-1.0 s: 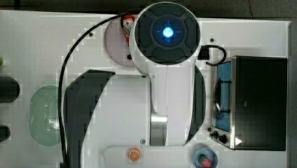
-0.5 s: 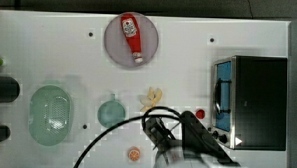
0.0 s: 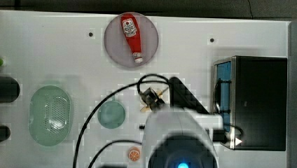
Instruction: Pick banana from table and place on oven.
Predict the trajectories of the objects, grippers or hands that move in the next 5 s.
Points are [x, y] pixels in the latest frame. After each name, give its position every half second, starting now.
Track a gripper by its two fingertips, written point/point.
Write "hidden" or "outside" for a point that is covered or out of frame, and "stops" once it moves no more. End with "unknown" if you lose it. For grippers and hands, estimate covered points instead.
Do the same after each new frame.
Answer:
peeled yellow banana: [151, 99] hidden hidden hidden hidden hidden hidden [163, 91] [196, 90] [216, 90] hidden
gripper: [176, 123]/[154, 98] [164, 112]/[148, 94] [161, 105]/[147, 89] [162, 112]/[149, 98] [159, 108]/[150, 98] [156, 100]/[151, 94] [160, 101]/[154, 94] [165, 93]/[157, 83] [191, 90]/[184, 80] [235, 102]/[228, 92] [265, 104]/[256, 95]

